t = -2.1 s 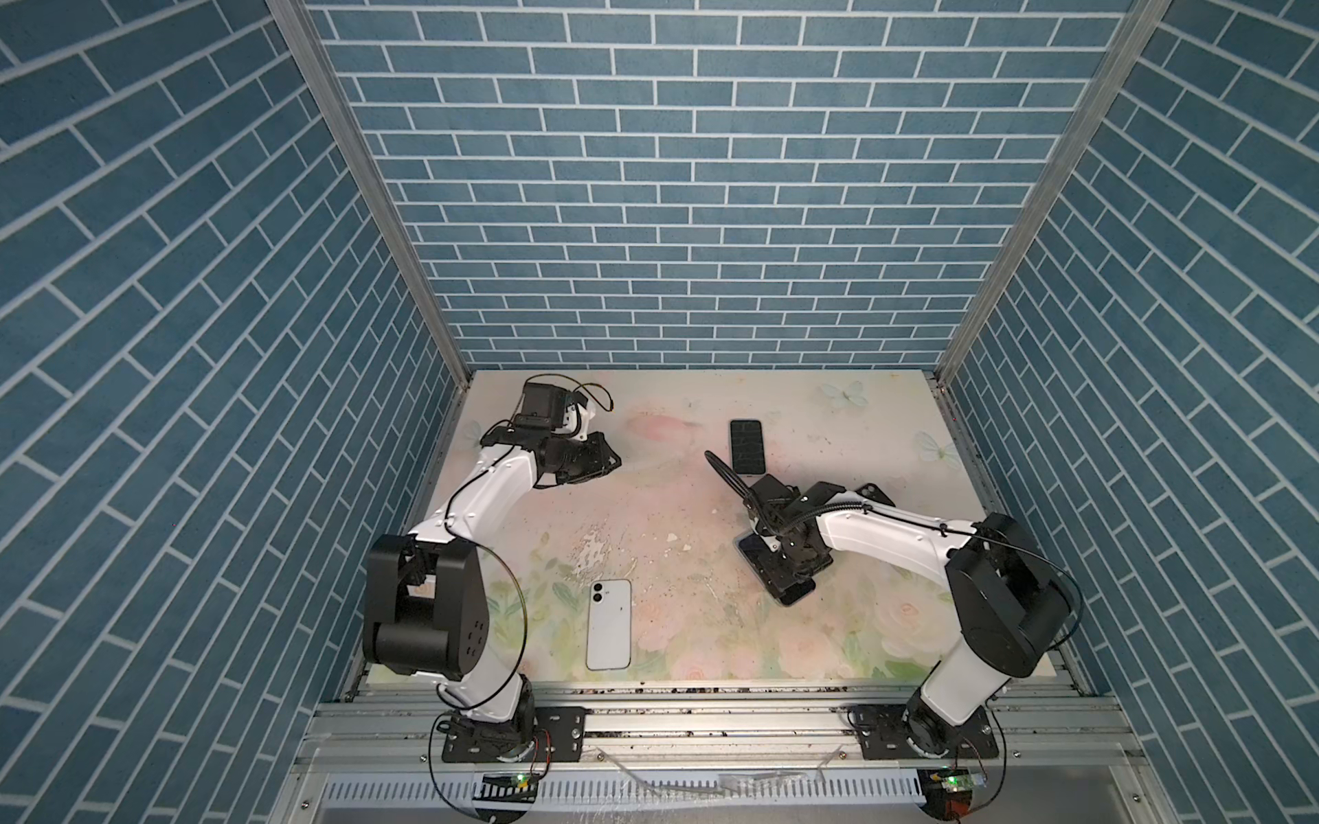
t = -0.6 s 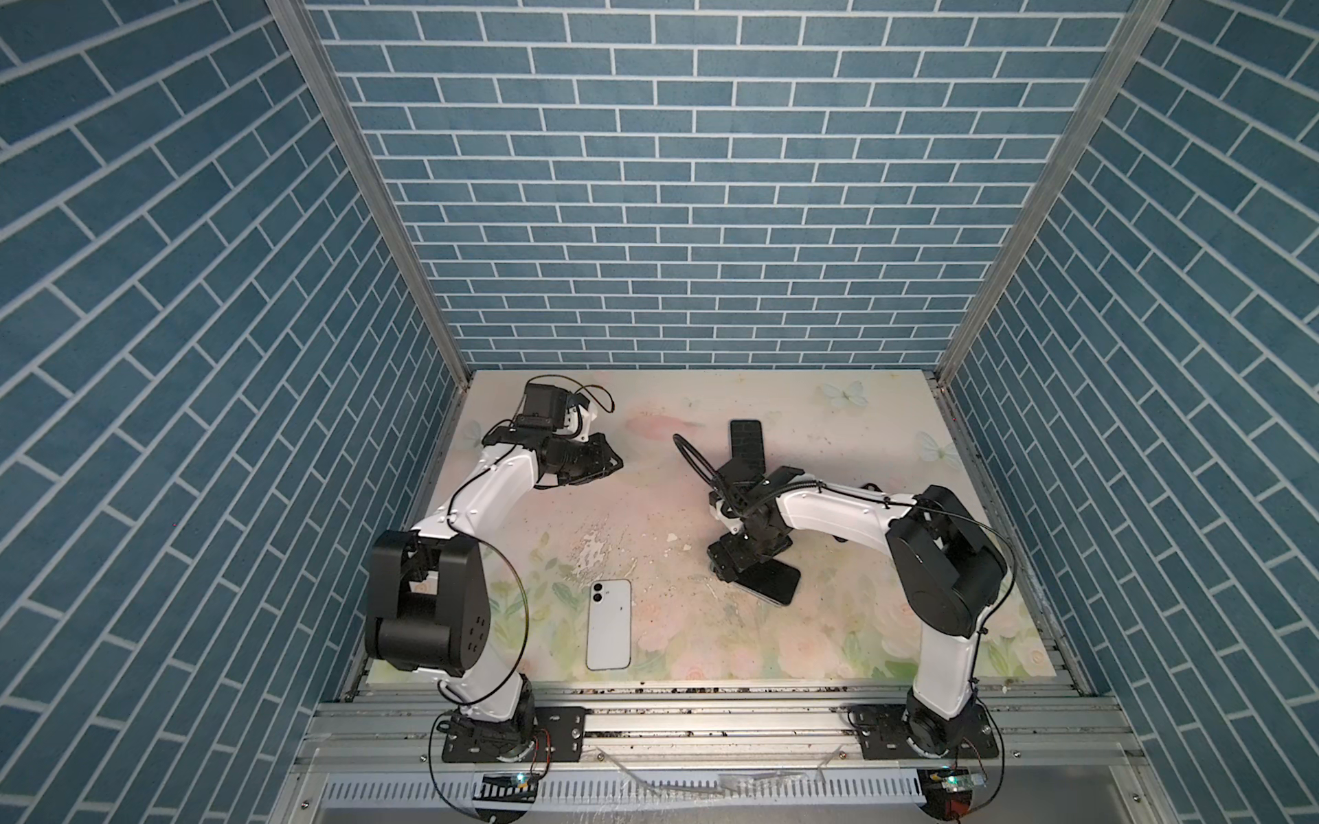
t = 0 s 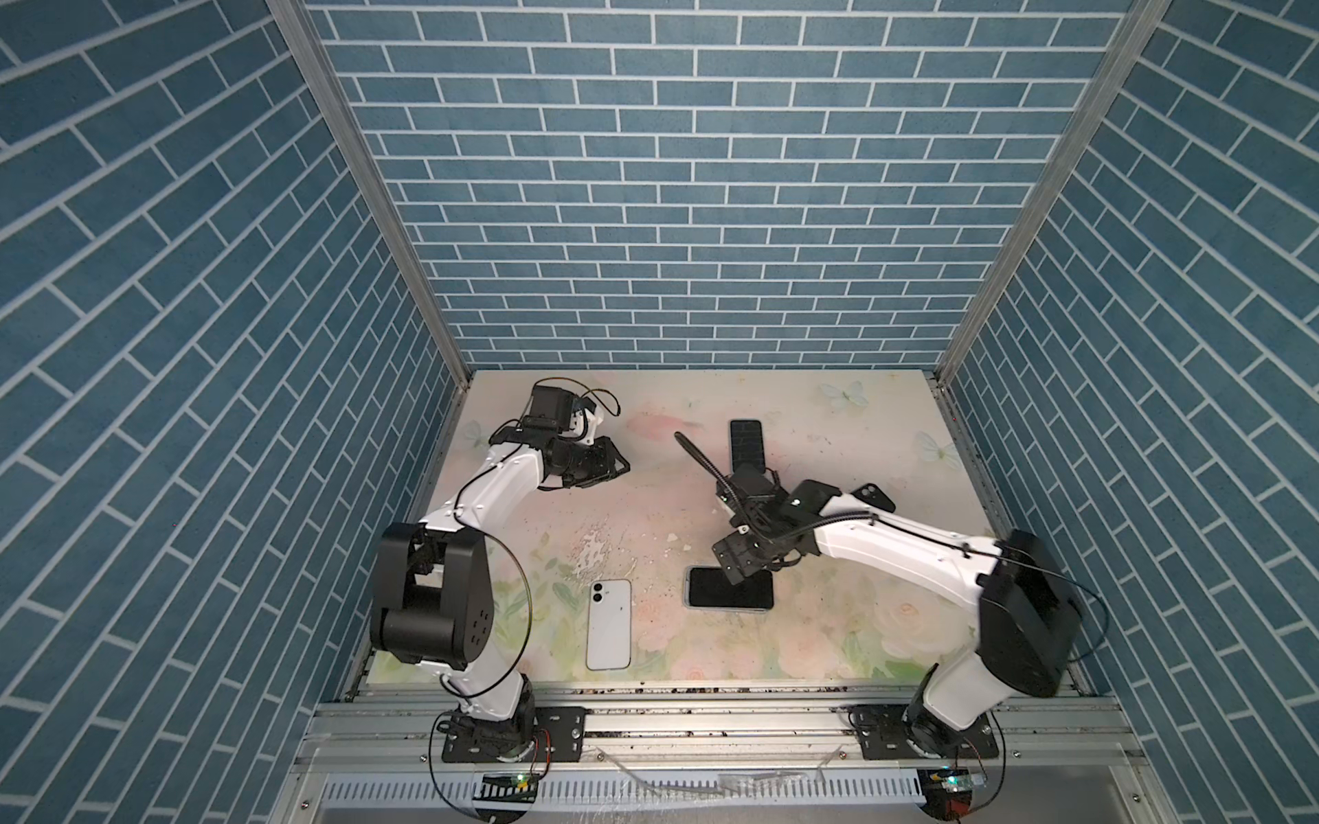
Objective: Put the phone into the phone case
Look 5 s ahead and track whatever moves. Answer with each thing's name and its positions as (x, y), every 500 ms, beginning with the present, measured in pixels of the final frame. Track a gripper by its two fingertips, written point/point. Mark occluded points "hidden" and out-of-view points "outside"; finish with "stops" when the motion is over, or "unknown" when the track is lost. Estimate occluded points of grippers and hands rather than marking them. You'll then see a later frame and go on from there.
robot's left gripper: (616, 471)/(629, 466) (669, 519)/(683, 516) (675, 557)/(691, 554) (674, 564)/(689, 561) (679, 576)/(696, 577) (679, 575)/(695, 579) (681, 576)/(696, 580) (683, 591)/(700, 594) stops
robot's right gripper: (724, 565)/(767, 539) (760, 610)/(803, 598) (755, 609)/(795, 598) (749, 585)/(782, 585) (766, 585)/(799, 586) (769, 590)/(803, 590) (767, 590)/(801, 591) (761, 591)/(789, 592) (760, 589)/(782, 592) stops

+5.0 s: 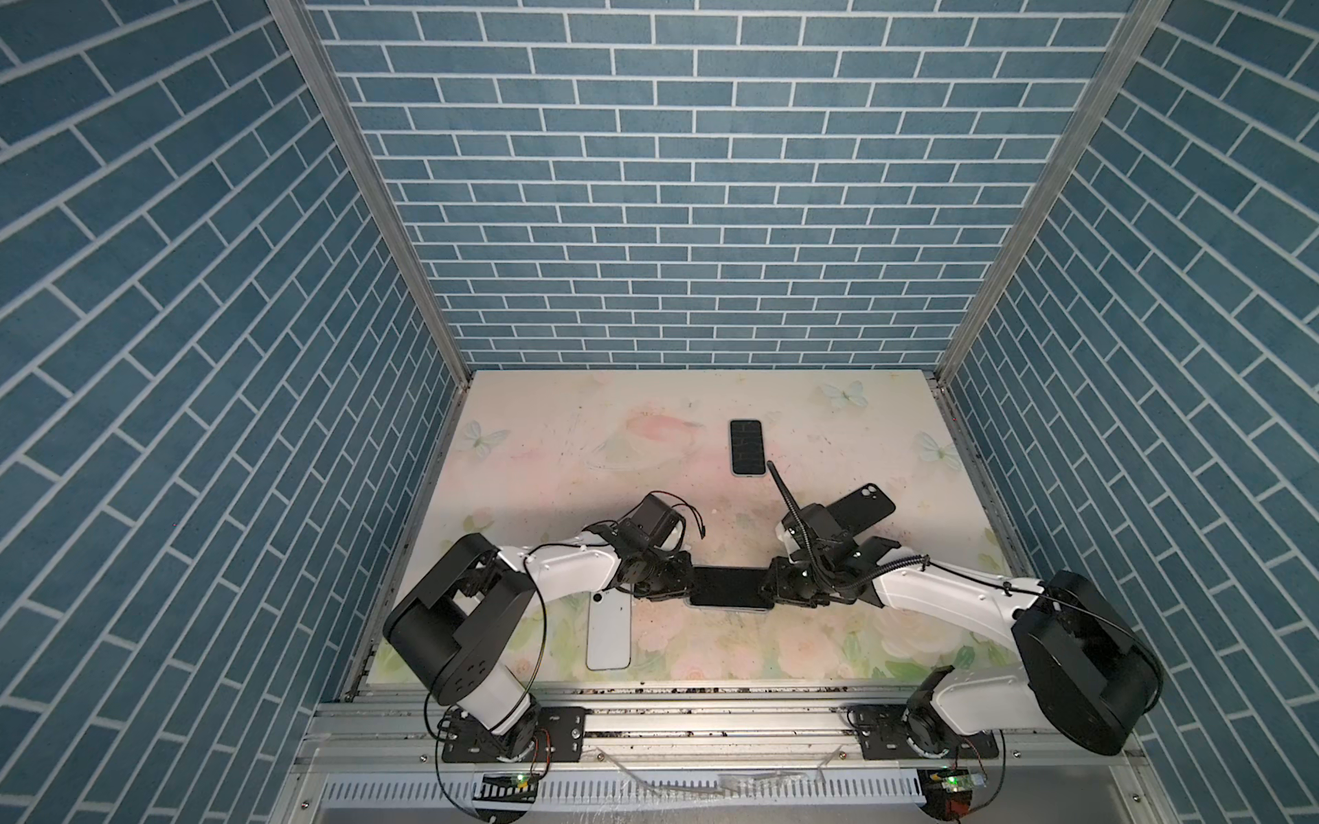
robot's left gripper: (685, 590)/(699, 588) (686, 590)/(697, 589) (685, 589)/(696, 587) (676, 584)/(689, 584) (673, 559)/(686, 559) (678, 573)/(690, 572) (680, 589)/(690, 589) (685, 590)/(692, 590) stops

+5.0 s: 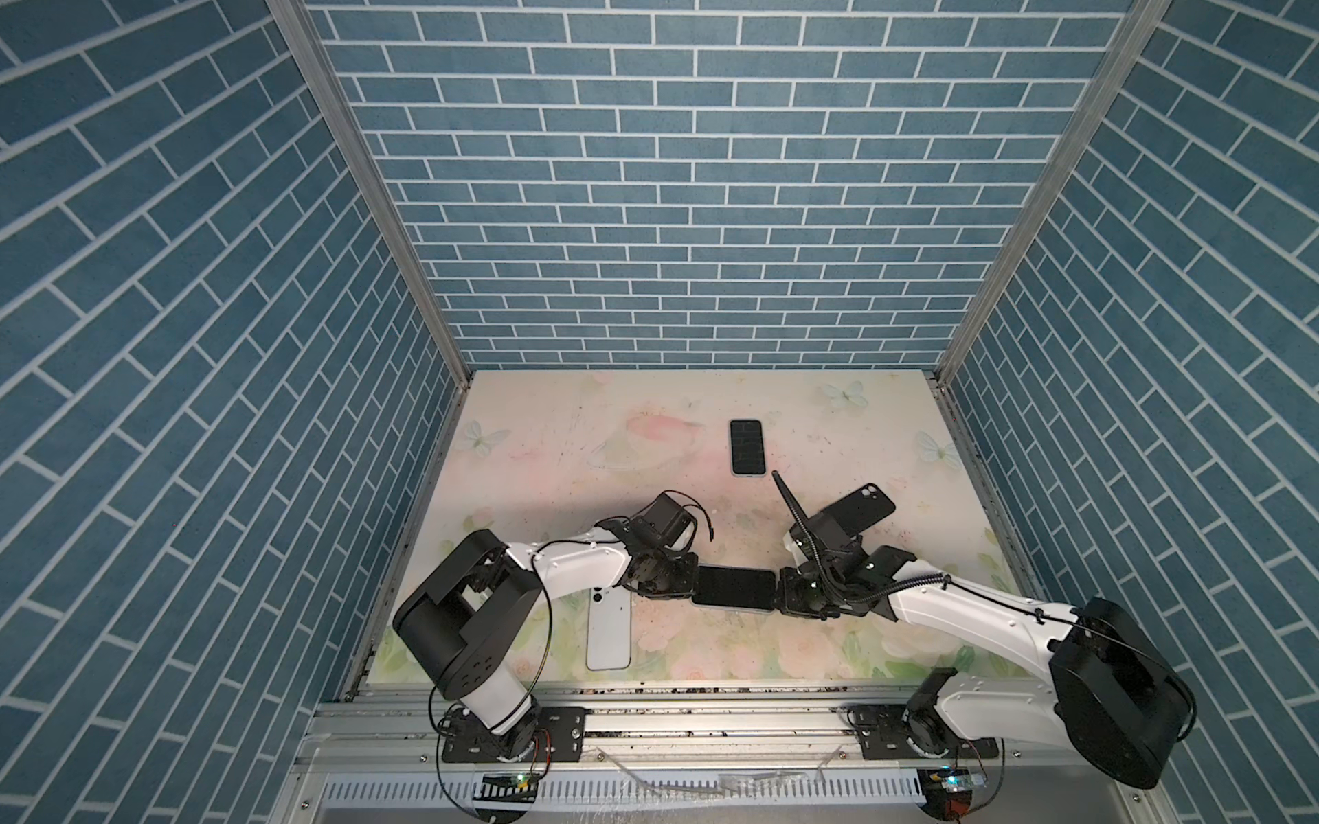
robot's left gripper: (691, 591)/(697, 591) (691, 591)/(697, 591) (691, 591)/(697, 591) (691, 591)/(697, 591) (692, 591)/(698, 591) (691, 591)/(697, 591) (683, 607)/(689, 607) (695, 609)/(701, 610) (723, 583)/(729, 583) (704, 606)/(712, 607) (728, 622)/(736, 622)
robot's right gripper: (772, 603)/(777, 604) (761, 605)/(766, 606) (772, 608)/(777, 609) (771, 610)/(776, 611) (772, 611)/(775, 612) (777, 608)/(780, 608) (764, 544)/(769, 543) (767, 580)/(769, 580) (776, 604)/(777, 604) (777, 615)/(782, 615) (771, 623)/(776, 623)

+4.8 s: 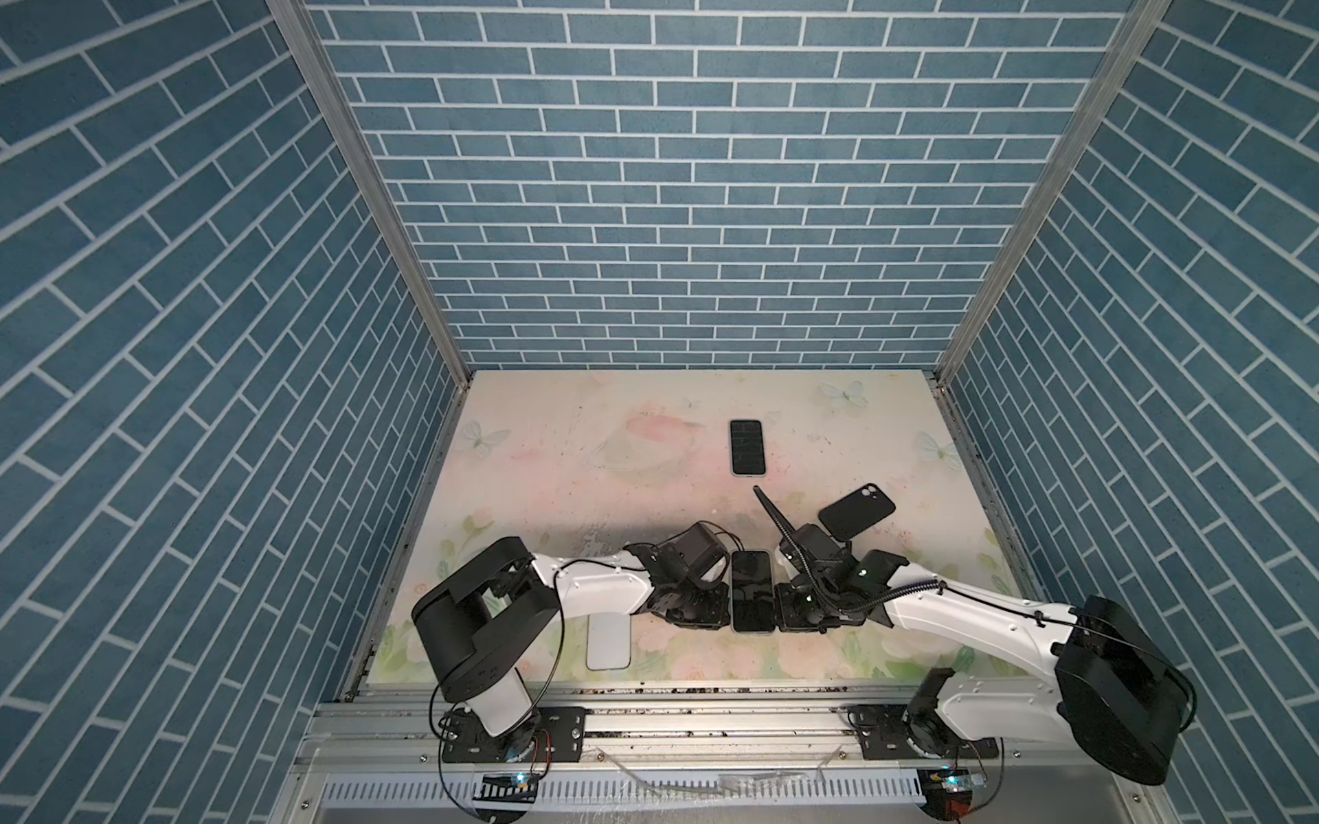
robot's left gripper: (720, 620)/(728, 620) (734, 625)/(741, 625) (737, 631)/(745, 631) (738, 633)/(747, 633) (741, 627)/(753, 628) (743, 628)/(752, 629) (743, 628)/(752, 629) (743, 629)/(752, 629) (743, 628)/(751, 629) (718, 605)/(728, 606) (579, 539)/(632, 529)

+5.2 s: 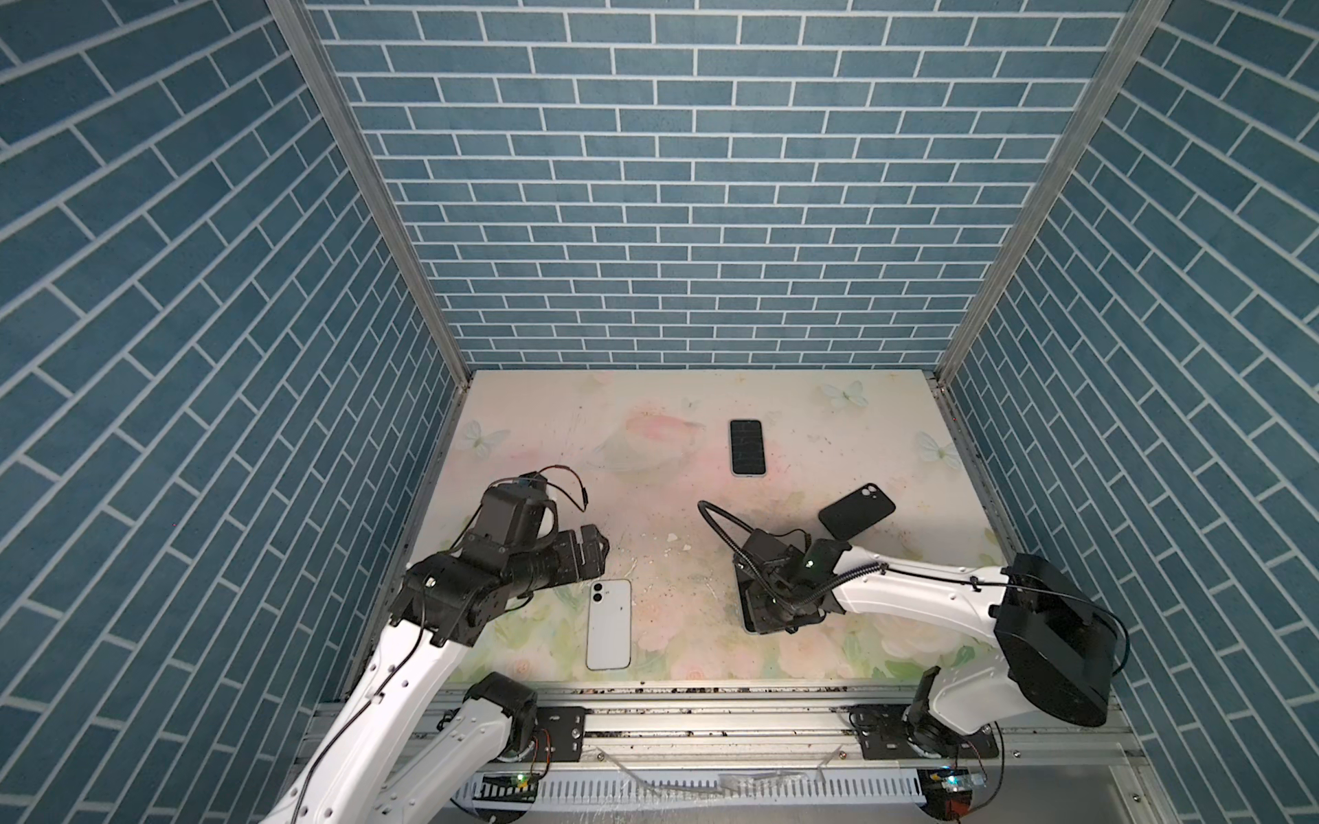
black phone: (758, 589) (758, 589) (758, 589) (758, 589) (758, 589) (758, 589) (758, 589) (758, 589) (757, 589) (748, 578) (727, 530)
robot's left gripper: (551, 556)/(607, 545) (498, 572)/(559, 563) (502, 565)/(564, 554) stops
robot's right gripper: (756, 620)/(775, 616) (762, 618)/(783, 616) (751, 610)/(777, 608) (742, 580)/(767, 578) (741, 552)/(766, 551) (754, 566)/(800, 557) (742, 595)/(791, 588) (729, 603)/(780, 600) (733, 604)/(777, 603) (731, 601)/(769, 598) (711, 539)/(747, 537)

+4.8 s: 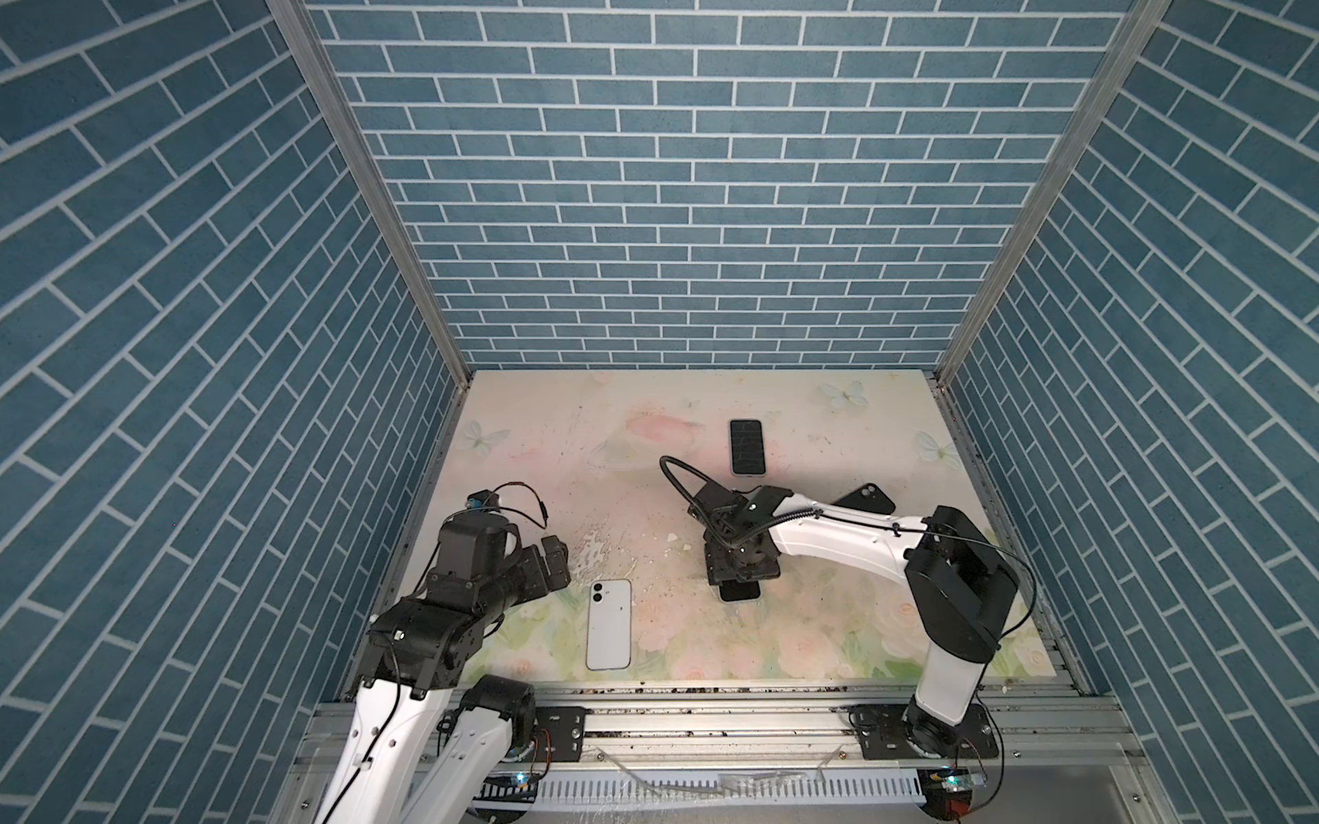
black phone: (736, 562) (713, 482) (709, 464) stops
black phone case with camera cutout: (855, 511) (855, 511) hidden hidden (855, 511) (855, 511) (855, 511) (854, 511) (840, 530) (766, 576) (743, 588)
robot's right gripper: (717, 574)/(755, 570) (696, 490)/(731, 489) (693, 471)/(726, 470) (683, 471)/(719, 470) (716, 457)/(756, 456) (812, 489)/(856, 500) (818, 503)/(861, 522) (814, 509)/(853, 526) (796, 541)/(835, 545) (716, 596)/(750, 586) (756, 567)/(784, 561)

